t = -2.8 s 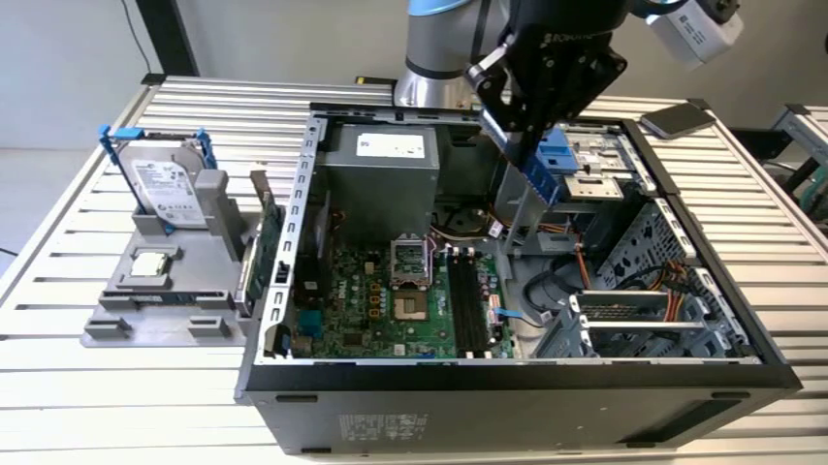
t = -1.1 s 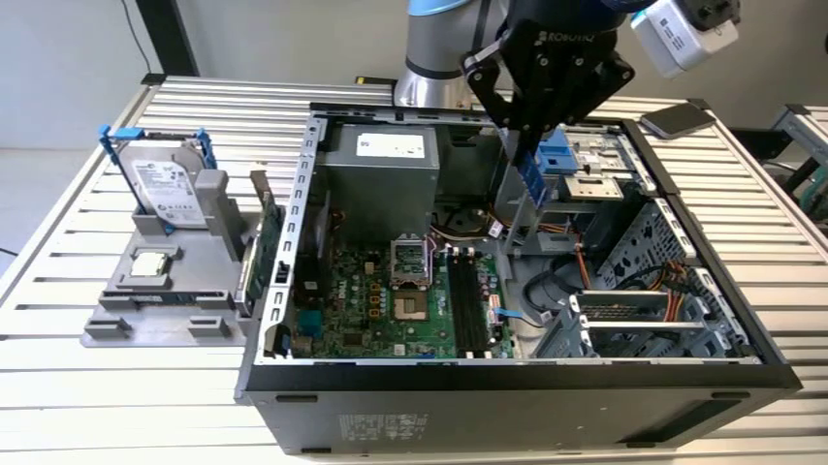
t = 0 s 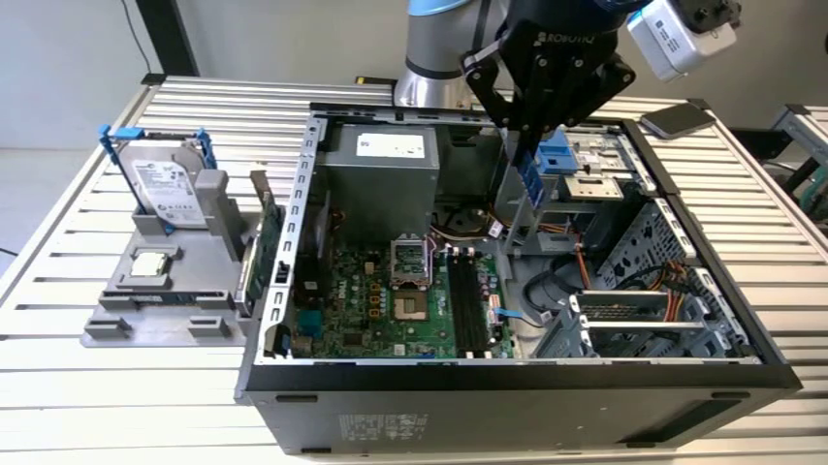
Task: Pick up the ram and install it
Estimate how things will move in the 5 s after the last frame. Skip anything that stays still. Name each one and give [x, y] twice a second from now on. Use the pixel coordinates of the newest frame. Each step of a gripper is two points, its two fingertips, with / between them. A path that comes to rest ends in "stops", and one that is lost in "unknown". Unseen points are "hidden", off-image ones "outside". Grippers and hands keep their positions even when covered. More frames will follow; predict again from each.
RAM stick: [521, 156] [522, 160] [523, 164] [524, 168] [525, 172] [525, 175] [524, 179] [524, 182] [524, 183] [523, 186] [522, 191]
gripper: [518, 159]/[518, 159] [520, 162]/[520, 162] [521, 166]/[521, 166] [522, 169]/[522, 169] [523, 173]/[523, 173] [522, 177]/[522, 177] [522, 181]/[522, 181] [521, 185]/[521, 185] [522, 185]/[522, 185] [521, 188]/[521, 188] [520, 194]/[520, 194]

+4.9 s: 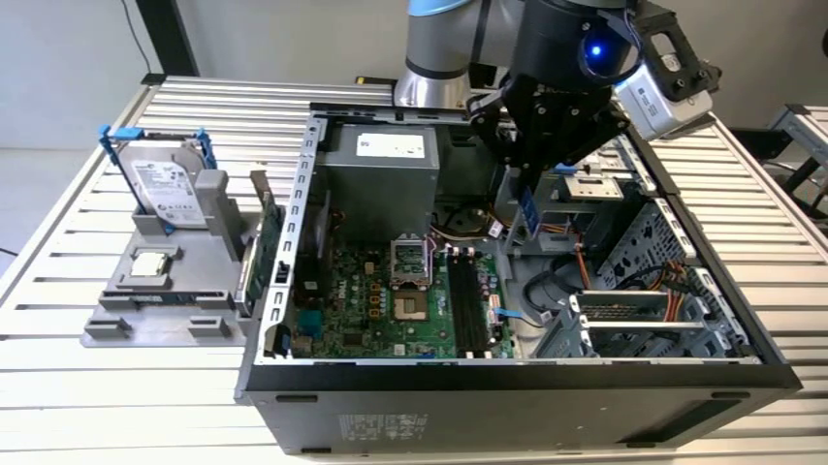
RAM stick: [523, 190] [522, 196] [521, 200] [520, 204] [519, 207] [519, 210] [518, 211] [517, 212] [517, 214] [515, 217] [512, 222]
gripper: [520, 192]/[520, 192] [519, 198]/[519, 198] [518, 203]/[518, 203] [516, 209]/[516, 209] [516, 209]/[516, 209] [516, 209]/[516, 209] [516, 210]/[516, 210] [516, 210]/[516, 210] [515, 212]/[515, 212] [511, 216]/[511, 216] [509, 221]/[509, 221]

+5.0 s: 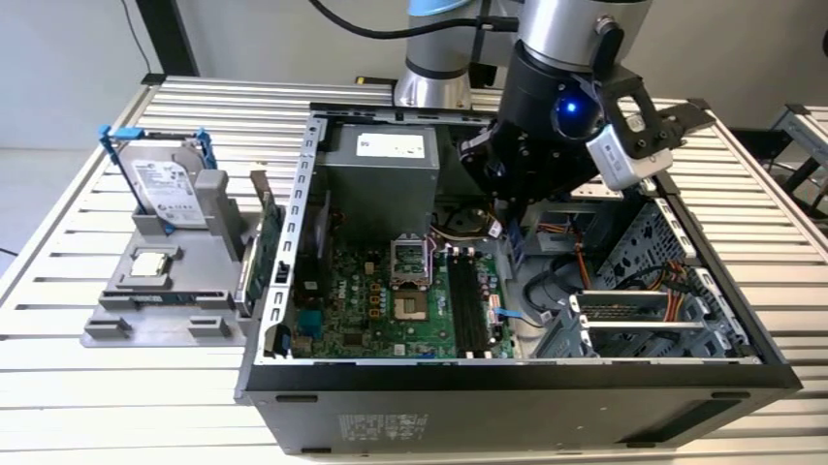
RAM stick: [512, 222] [510, 228] [507, 233] [505, 238] [502, 244] [500, 248] [498, 253] [497, 256] [493, 270] [491, 279] [489, 284]
gripper: [509, 221]/[509, 221] [507, 225]/[507, 225] [504, 231]/[504, 231] [502, 236]/[502, 236] [499, 241]/[499, 241] [499, 241]/[499, 241] [497, 246]/[497, 246] [495, 251]/[495, 251] [492, 271]/[492, 271] [491, 277]/[491, 277] [490, 282]/[490, 282]

